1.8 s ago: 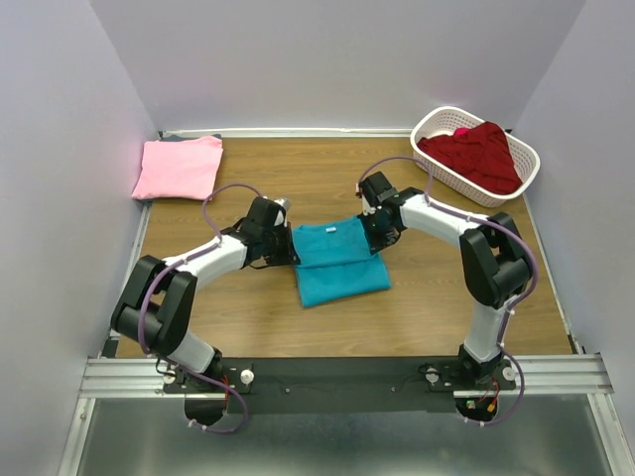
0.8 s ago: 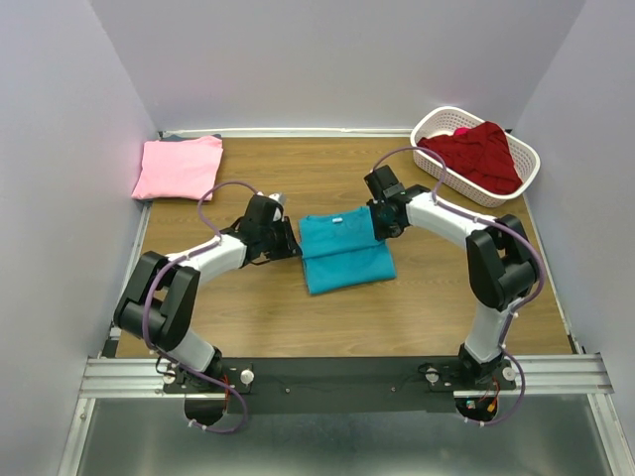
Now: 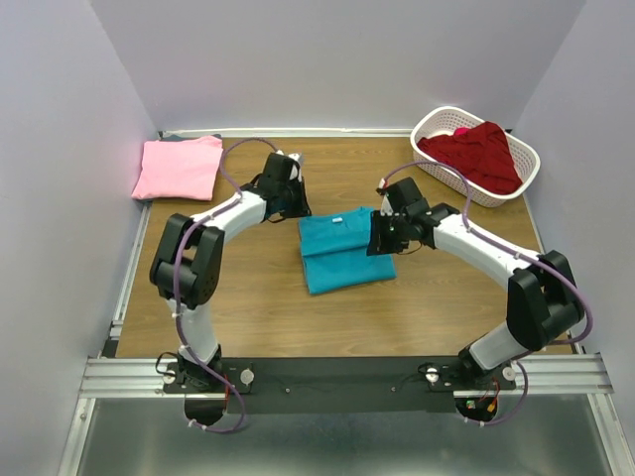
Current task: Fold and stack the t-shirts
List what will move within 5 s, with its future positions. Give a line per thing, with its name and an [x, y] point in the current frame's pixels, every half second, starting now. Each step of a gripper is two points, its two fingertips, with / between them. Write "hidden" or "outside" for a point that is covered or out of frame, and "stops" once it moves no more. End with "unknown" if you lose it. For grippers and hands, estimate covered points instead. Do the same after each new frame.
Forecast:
teal t-shirt: [345, 250] [347, 251] [350, 266] [349, 266] [349, 266] [349, 266] [349, 266] [347, 265] stops
robot's left gripper: [310, 213]/[310, 213] [311, 234]/[311, 234] [311, 270]/[311, 270] [299, 263]/[300, 262] [291, 260]/[291, 259] [298, 257]/[305, 255] [339, 248]/[344, 249] [345, 265]/[345, 265] [324, 262]/[324, 262] stops
robot's right gripper: [368, 252]/[374, 252] [377, 265]/[381, 265] [381, 238]/[385, 238] [360, 251]/[364, 251] [331, 235]/[335, 234] [337, 217]/[347, 215] [368, 254]/[379, 253] [383, 254]/[394, 255] [362, 239]/[370, 239] [330, 242]/[333, 242] [336, 225]/[338, 226]

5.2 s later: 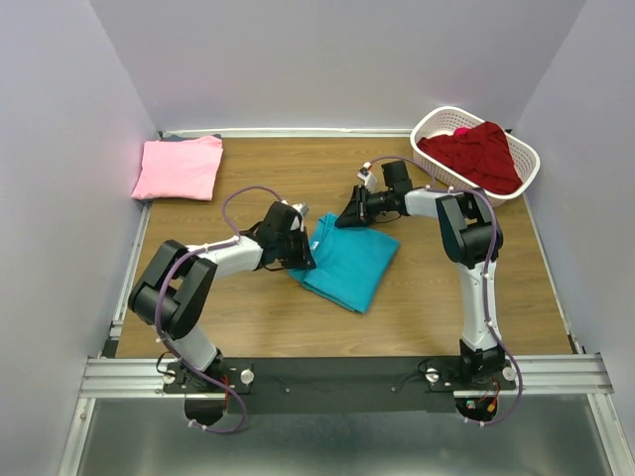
teal t-shirt: [345, 262] [348, 260] [349, 259] [347, 258] [366, 258] stops
robot's left gripper: [315, 266]/[315, 266] [306, 277]/[306, 277] [309, 249]/[309, 249] [313, 264]/[313, 264] [344, 292]/[344, 292] [316, 264]/[318, 263] [314, 264]/[316, 263] [314, 264]/[316, 263] [326, 255]/[326, 255] [334, 257]/[334, 257] [335, 256]/[335, 256]
robot's right gripper: [336, 225]/[338, 226] [339, 223]/[341, 224] [350, 231]/[356, 232] [372, 271]/[378, 271] [384, 236]/[398, 233] [345, 253]/[357, 249] [338, 258]/[347, 254] [344, 259]/[346, 258] [345, 255]/[345, 255] stops

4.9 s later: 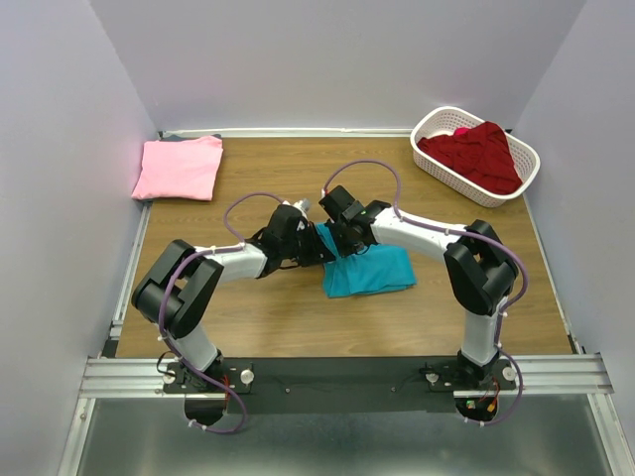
robot's left gripper: [334, 257]/[334, 257] [339, 256]/[339, 256] [343, 257]/[343, 257] [345, 260]/[345, 260] [346, 261]/[346, 261] [345, 264]/[345, 264] [343, 265]/[343, 265] [341, 265]/[341, 265] [336, 262]/[336, 262] [327, 267]/[333, 263] [319, 267]/[327, 261]
robot's right gripper: [343, 254]/[345, 253] [345, 253]/[345, 253] [344, 252]/[344, 252] [341, 250]/[341, 250] [336, 252]/[336, 252] [333, 255]/[333, 255] [330, 256]/[330, 256] [326, 249]/[333, 247] [340, 243]/[351, 239] [373, 241]/[385, 239] [382, 240]/[394, 238]

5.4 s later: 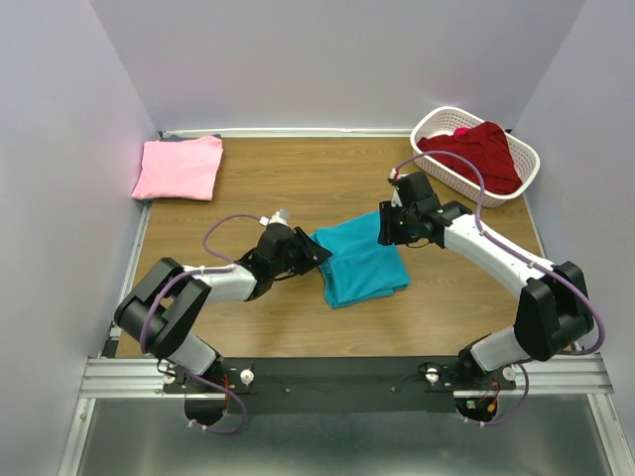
teal t-shirt: [360, 260] [358, 261] [349, 266] [338, 271] [336, 273] [334, 271] [333, 258] [333, 258] [332, 252] [330, 239] [329, 235]
robot's left gripper: [324, 258]/[330, 253] [329, 257]/[329, 257] [317, 271]/[317, 271] [308, 280]/[308, 280] [306, 281]/[306, 281] [304, 280]/[304, 280] [302, 254]/[302, 254] [289, 242]/[295, 239] [310, 271]/[310, 271] [306, 241]/[307, 241] [298, 209]/[307, 207]
robot's right gripper: [380, 240]/[392, 239] [383, 245]/[395, 244] [386, 246]/[393, 246] [363, 237]/[367, 237] [337, 231]/[337, 231] [338, 228]/[338, 228] [346, 221]/[346, 221] [349, 232]/[349, 232] [349, 245]/[349, 245] [352, 239]/[352, 239] [337, 265]/[337, 265]

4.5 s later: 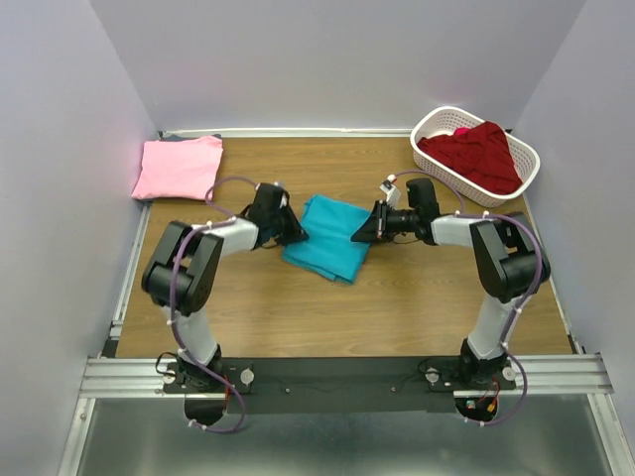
teal t-shirt: [329, 238] [329, 234] [322, 233] [319, 233] [319, 233] [319, 233] [319, 233] [319, 233] [316, 234] [311, 237] [310, 236]
robot's left gripper: [306, 236]/[307, 236] [295, 208]/[304, 206] [225, 205]/[244, 198] [204, 215]/[229, 204] [203, 215]/[228, 204] [210, 217]/[234, 207] [205, 224]/[227, 211] [214, 234]/[235, 223] [245, 251]/[261, 238] [265, 254]/[278, 240] [278, 252]/[289, 237]
robot's right gripper: [351, 239]/[351, 239] [336, 266]/[336, 266] [313, 266]/[313, 266] [304, 267]/[304, 267] [299, 268]/[301, 268] [286, 248]/[301, 239] [280, 263]/[291, 253] [288, 258]/[289, 257] [288, 257]/[288, 257] [285, 261]/[285, 261] [287, 256]/[287, 256]

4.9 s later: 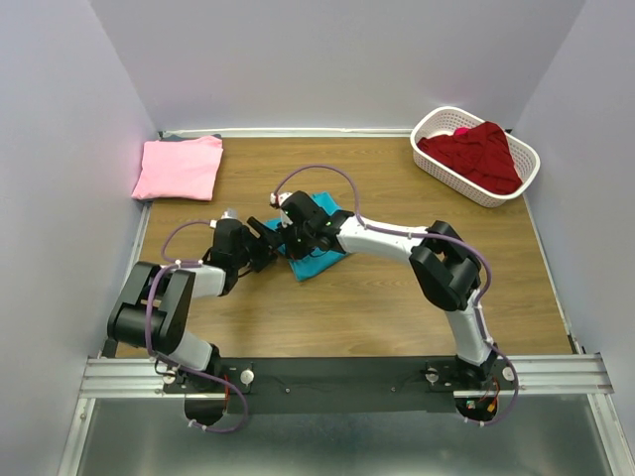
teal t-shirt: [311, 236] [310, 236] [302, 229] [265, 193] [232, 169] [203, 153] [188, 153] [181, 156] stops
robot's left gripper: [277, 253]/[288, 238] [282, 249]/[286, 243] [283, 242]/[283, 242] [246, 172]/[246, 172] [213, 147]/[213, 147] [182, 119]/[182, 119] [157, 133]/[157, 133] [150, 140]/[150, 140] [139, 139]/[159, 148] [172, 96]/[204, 93] [145, 145]/[184, 134]
robot's right gripper: [286, 256]/[286, 256] [285, 257]/[285, 257] [281, 256]/[288, 252] [307, 251]/[330, 239] [326, 263]/[350, 250] [327, 261]/[352, 249] [330, 265]/[354, 253] [331, 268]/[356, 256] [332, 268]/[357, 256] [364, 231]/[393, 225] [452, 187]/[489, 198]

